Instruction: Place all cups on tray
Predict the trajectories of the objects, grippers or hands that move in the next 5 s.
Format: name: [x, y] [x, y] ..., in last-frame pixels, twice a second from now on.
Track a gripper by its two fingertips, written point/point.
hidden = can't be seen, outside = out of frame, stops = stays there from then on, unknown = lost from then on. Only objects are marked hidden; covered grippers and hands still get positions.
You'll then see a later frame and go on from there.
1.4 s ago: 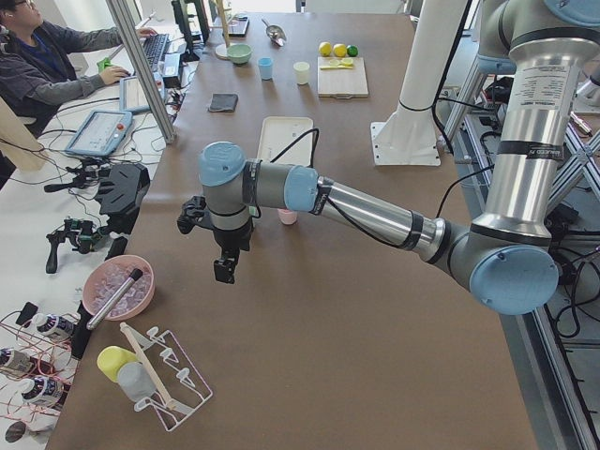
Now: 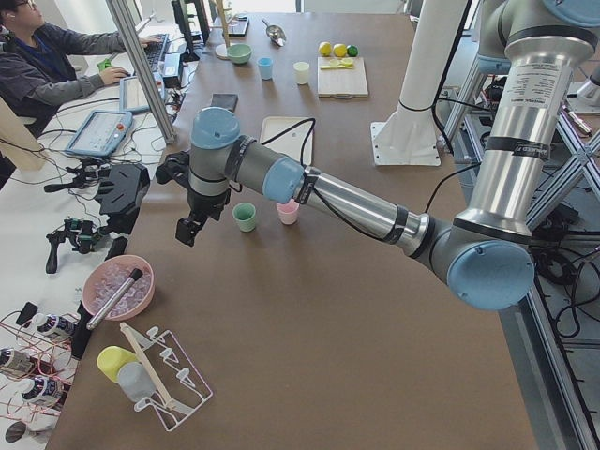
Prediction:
green cup: [245, 217] [245, 217] [245, 217] [245, 217] [245, 217] [246, 211] [248, 189] [252, 167] [271, 148] stops
robot's left gripper: [190, 243]/[214, 220] [191, 223]/[213, 200] [209, 217]/[224, 195] [228, 223]/[238, 201] [233, 225]/[241, 209] [241, 227]/[247, 215] [241, 212]/[242, 211] [248, 173]/[248, 173] [269, 153]/[269, 153] [267, 148]/[268, 144] [239, 153]/[246, 137]
robot's right gripper: outside outside [281, 3]/outside [279, 11]/[281, 4] [280, 12]/[282, 4] [280, 12]/[282, 4] [280, 12]/[282, 5] [281, 13]/[283, 6] [281, 14]/[283, 7] [280, 17]/[281, 9] [270, 25]/[272, 17]

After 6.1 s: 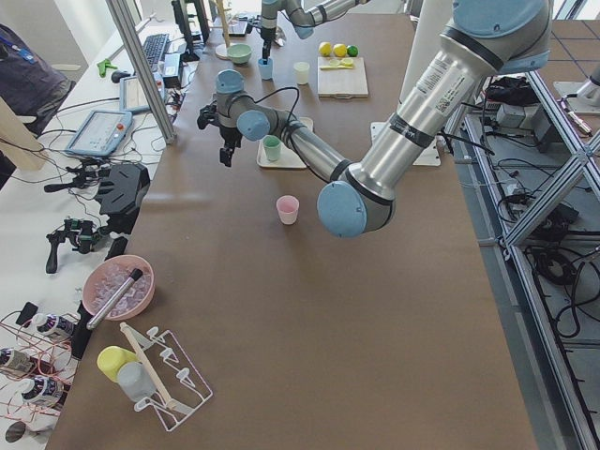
blue cup: [265, 68] [258, 71] [252, 75] [261, 94] [270, 112] [272, 117] stops
pink cup: [288, 210] [288, 210] [288, 210] [288, 210] [288, 210] [288, 210] [288, 210] [288, 210] [288, 210] [288, 198] [288, 169]
robot's left gripper: [228, 166]/[238, 149] [229, 169]/[238, 151] [229, 170]/[238, 152] [229, 170]/[238, 152] [229, 170]/[238, 153] [230, 174]/[239, 156] [244, 192]/[253, 173] [263, 216]/[271, 196] [279, 224]/[287, 204] [284, 218]/[288, 209] [282, 179]/[283, 178]
robot's right gripper: [265, 64]/[268, 56] [264, 67]/[265, 66] [256, 74]/[256, 73] [267, 100]/[267, 100] [273, 109]/[274, 108] [264, 104]/[271, 97] [257, 74]/[264, 64] [258, 43]/[261, 33] [262, 32]/[263, 22] [267, 31]/[268, 21] [278, 31]/[279, 20]

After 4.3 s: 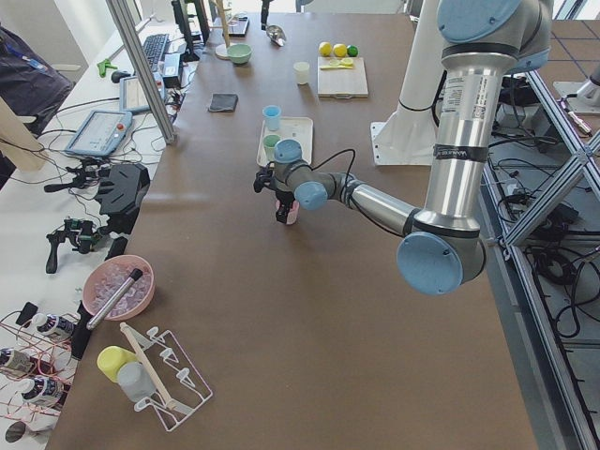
pink cup: [288, 210] [288, 181] [290, 159] [297, 151] [300, 149] [299, 151] [299, 151] [299, 151] [299, 151] [299, 151] hidden
cream cup: [301, 73] [301, 73] [301, 73] [301, 73] [301, 73] [301, 73] [300, 75] [298, 78] [296, 81] [297, 92] [299, 109]
robot's left gripper: [283, 223]/[290, 206] [284, 198]/[284, 197] [290, 160]/[290, 159] [299, 152]/[299, 152] [294, 153]/[295, 148] [271, 149]/[278, 132] [257, 150]/[264, 132] [256, 151]/[264, 134] [253, 153]/[261, 135] [233, 172]/[245, 154] [215, 196]/[230, 177]
robot's right gripper: [264, 31]/[265, 21] [273, 31]/[275, 20] [284, 32]/[284, 22] [287, 34]/[288, 25] [289, 45]/[290, 36] [294, 56]/[296, 47] [303, 68]/[305, 60] [304, 73]/[305, 67] [299, 76]/[299, 75] [297, 88]/[297, 88] [301, 106]/[302, 106]

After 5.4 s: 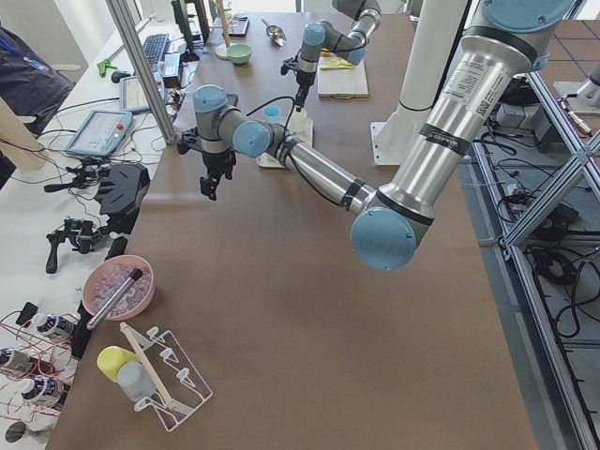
robot's left gripper: [213, 199]/[228, 181] [210, 209]/[224, 189] [197, 259]/[214, 233] [229, 313]/[242, 281] [249, 336]/[259, 301] [254, 340]/[262, 305] [257, 343]/[265, 308] [263, 348]/[270, 312] stops
robot's right gripper: [299, 112]/[301, 108] [287, 99]/[293, 90] [268, 60]/[271, 50] [264, 18]/[265, 7] [277, 2]/outside outside outside outside outside outside [298, 1]/outside

